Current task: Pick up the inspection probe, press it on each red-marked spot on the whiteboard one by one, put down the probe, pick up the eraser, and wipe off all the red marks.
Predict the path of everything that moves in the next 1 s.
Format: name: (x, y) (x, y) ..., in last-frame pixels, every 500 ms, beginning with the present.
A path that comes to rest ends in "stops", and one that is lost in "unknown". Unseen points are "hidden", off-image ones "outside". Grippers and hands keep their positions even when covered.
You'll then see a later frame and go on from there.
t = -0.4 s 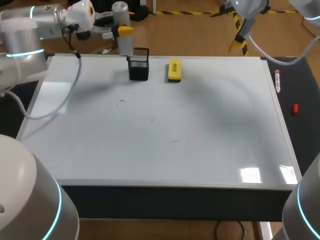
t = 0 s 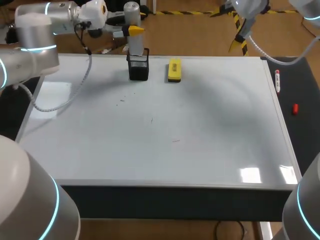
silver cylindrical probe: (134, 28) (136, 32) (138, 39)
robot's left gripper: (141, 21) (143, 24) (144, 31)

